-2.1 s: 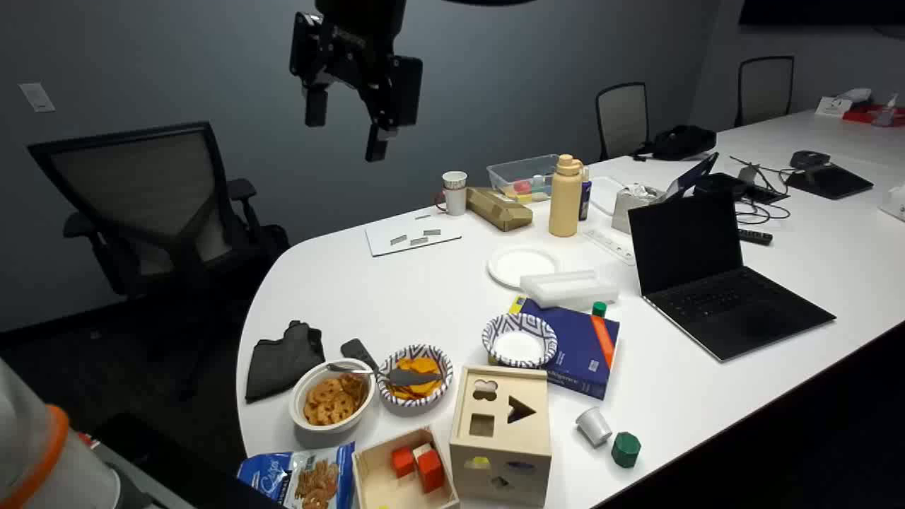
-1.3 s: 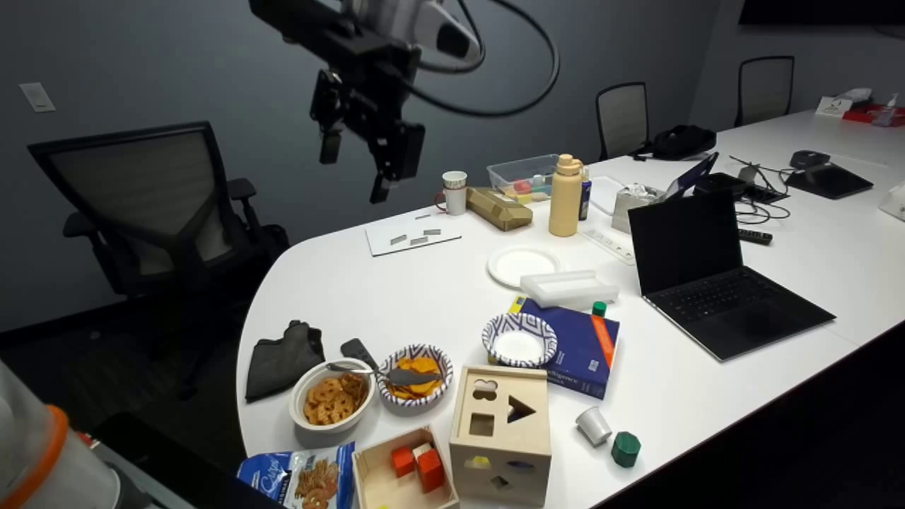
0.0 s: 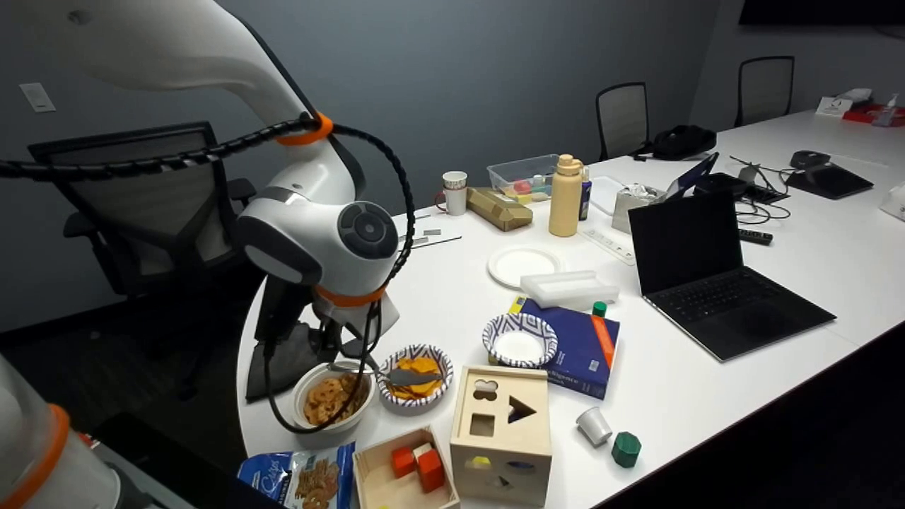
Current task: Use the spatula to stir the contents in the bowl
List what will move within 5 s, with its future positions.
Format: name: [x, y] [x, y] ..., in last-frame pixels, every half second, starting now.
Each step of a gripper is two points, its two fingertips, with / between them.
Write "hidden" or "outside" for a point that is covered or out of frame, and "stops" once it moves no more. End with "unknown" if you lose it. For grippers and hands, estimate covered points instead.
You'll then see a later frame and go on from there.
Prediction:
metal spatula: [390, 375] [390, 375] [390, 375] [390, 375] [390, 375] [388, 375] [384, 375] [380, 375] [352, 368] [319, 353] [295, 318]
gripper: [322, 350]/[327, 305] [326, 371]/[338, 325] [325, 385]/[337, 338] [328, 387]/[339, 340] [331, 388]/[340, 343] [334, 380]/[339, 356] [339, 371]/[340, 369] [337, 370]/[337, 368] [310, 370]/[311, 368] [263, 364]/[263, 363] [230, 307]/[230, 305]

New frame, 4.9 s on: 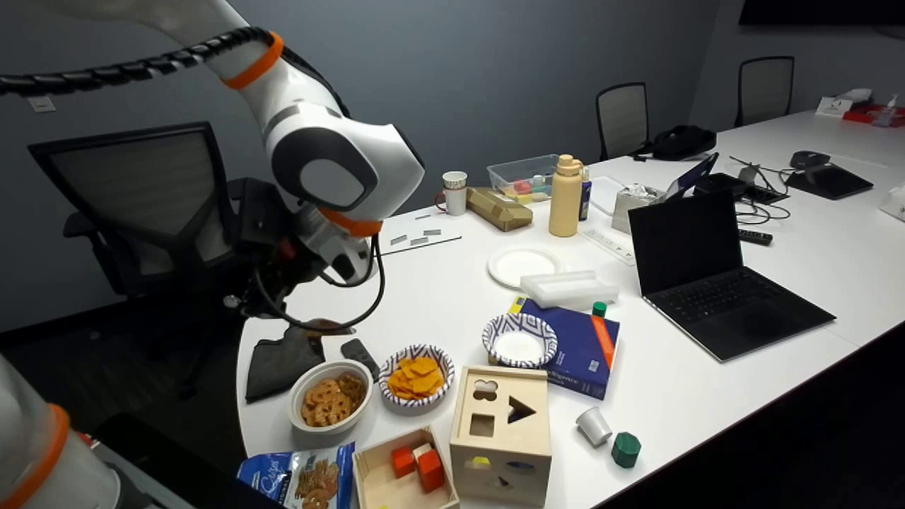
metal spatula: [294, 318] [297, 317] [300, 355] [300, 368] [288, 376] [299, 383] [310, 376] [303, 370] [306, 378] [315, 373] [310, 366]
white bowl of pretzels: [330, 399] [330, 399] [331, 399] [329, 399] [321, 406] [326, 419] [328, 415] [329, 409] [334, 415] [342, 409] [345, 400]
blue pretzel bag: [298, 482] [298, 482] [298, 482] [298, 482] [298, 482] [298, 488] [298, 489] [298, 489] [298, 491] [296, 499] [296, 502]
gripper: [236, 322]/[236, 320] [240, 311]/[240, 310] [245, 350]/[245, 349] [256, 367]/[255, 365] [247, 366]/[247, 365] [254, 366]/[255, 364] [270, 362]/[270, 360] [254, 352]/[254, 351] [265, 361]/[266, 360] [279, 361]/[279, 360] [267, 350]/[267, 348]

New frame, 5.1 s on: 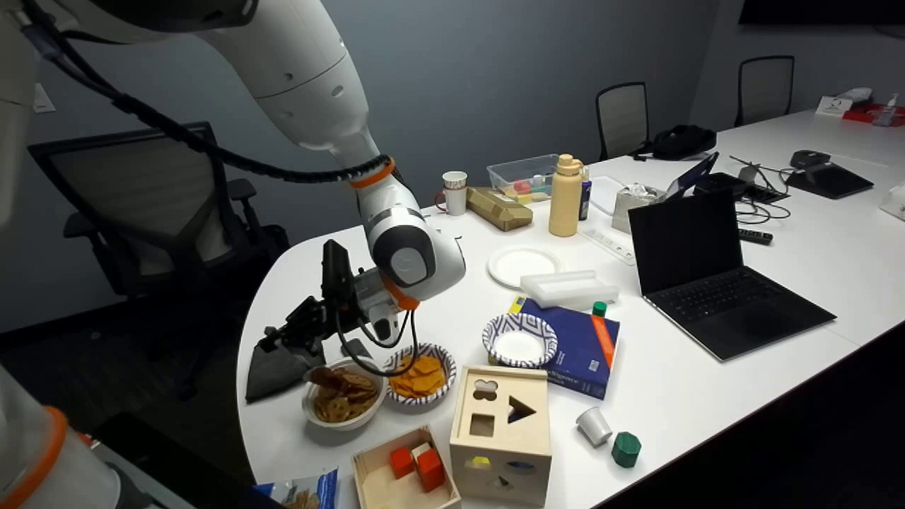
white bowl of pretzels: [345, 397] [348, 405] [350, 401] [352, 396] [349, 394] [346, 394] [340, 395] [331, 397] [322, 398] [315, 401] [327, 398]

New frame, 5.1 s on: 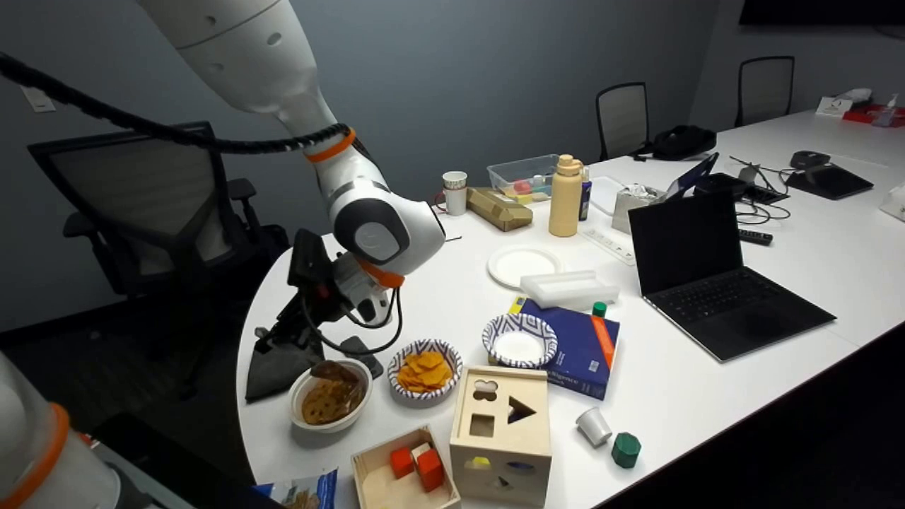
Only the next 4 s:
metal spatula: [310, 359] [317, 341] [339, 341] [354, 355] [365, 369] [377, 370] [385, 362] [397, 361] [400, 367]
patterned paper bowl of orange chips: [426, 370] [426, 370] [426, 370] [426, 370] [429, 368] [437, 363] stops
gripper: [258, 351]/[259, 350] [256, 337]/[257, 335] [282, 342]/[283, 341] [303, 363]/[303, 362] [314, 383]/[314, 382] [332, 383]/[332, 382] [341, 377]/[341, 376] [354, 378]/[354, 377] [359, 385]/[357, 375]

